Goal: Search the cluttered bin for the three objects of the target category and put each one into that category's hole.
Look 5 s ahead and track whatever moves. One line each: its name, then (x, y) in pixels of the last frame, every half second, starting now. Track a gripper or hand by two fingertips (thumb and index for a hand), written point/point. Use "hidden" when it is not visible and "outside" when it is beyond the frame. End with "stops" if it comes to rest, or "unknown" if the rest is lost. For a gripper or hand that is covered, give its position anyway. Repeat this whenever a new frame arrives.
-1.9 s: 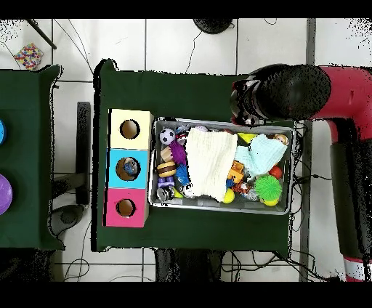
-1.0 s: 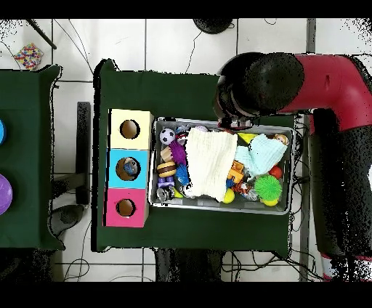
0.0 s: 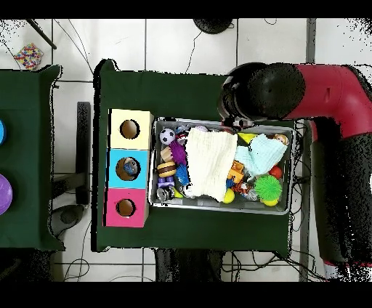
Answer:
gripper: (233, 117)/(232, 102) (229, 112)/(229, 97) (221, 115)/(220, 101) (201, 108)/(201, 94) (191, 107)/(192, 93) (195, 110)/(196, 97) (196, 114)/(196, 102) (201, 121)/(200, 109) (213, 127)/(212, 115) (218, 136)/(217, 125) (216, 146)/(216, 135)

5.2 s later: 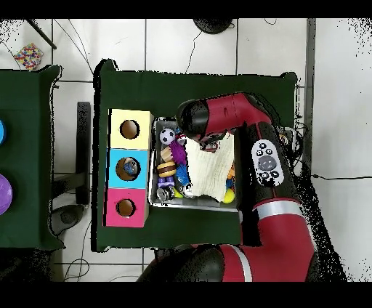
cream cloth: (210, 164) (210, 164) (210, 164) (210, 164) (211, 164) (213, 161) (220, 153) (227, 147) (234, 148) (239, 156) (237, 163)
gripper: (215, 148)/(215, 137) (216, 152)/(215, 141) (218, 154)/(217, 144) (218, 149)/(218, 148) (218, 149)/(218, 149) (222, 147)/(222, 147) (230, 140)/(230, 140) (236, 138)/(236, 138) (245, 145)/(245, 145) (251, 154)/(251, 154) (245, 166)/(245, 166)

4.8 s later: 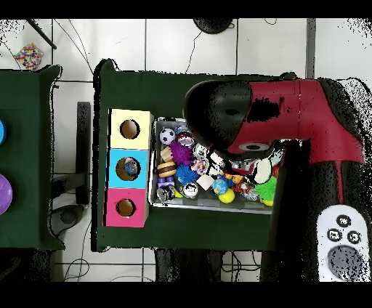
cream cloth: (239, 162) (235, 164) (232, 166) (232, 165) (221, 164) stops
gripper: (249, 163)/(249, 163) (244, 166)/(244, 166) (242, 167)/(242, 167) (240, 168)/(240, 168) (239, 175)/(241, 160) (227, 167)/(229, 152) (205, 134)/(208, 119) (202, 120)/(206, 105) (198, 110)/(203, 96) (191, 97)/(198, 83) (192, 93)/(201, 81)

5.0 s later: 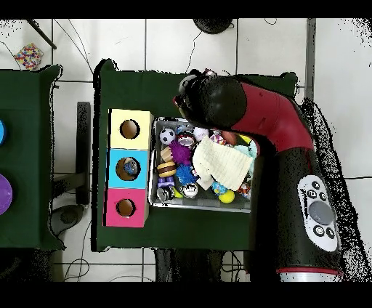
gripper: (193, 94)/(202, 82) (196, 99)/(205, 88) (197, 100)/(205, 91) (198, 101)/(207, 92) (200, 100)/(209, 90) (193, 111)/(201, 101) (182, 130)/(189, 120) (186, 133)/(192, 123) (188, 135)/(194, 125) (185, 129)/(191, 119) (185, 125)/(191, 115)

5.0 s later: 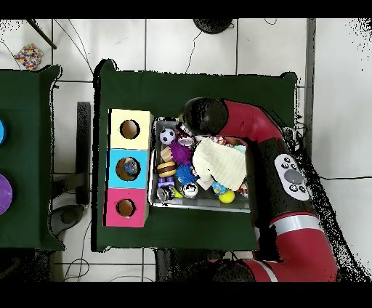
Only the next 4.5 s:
blue bowl: (1, 133) (1, 133) (1, 133) (1, 133) (1, 133) hidden (0, 121) hidden (0, 121) (0, 121)
human hand: outside outside (0, 63)/(0, 78) (0, 64)/(0, 83) (0, 92)/(0, 105) (0, 164)/(2, 173) outside outside outside outside
gripper: (185, 125)/(191, 115) (184, 126)/(189, 116) (182, 129)/(188, 119) (186, 128)/(191, 118) (188, 126)/(192, 115) (187, 126)/(191, 116) (189, 125)/(193, 114) (190, 118)/(195, 107) (190, 130)/(194, 119) (188, 142)/(193, 131)

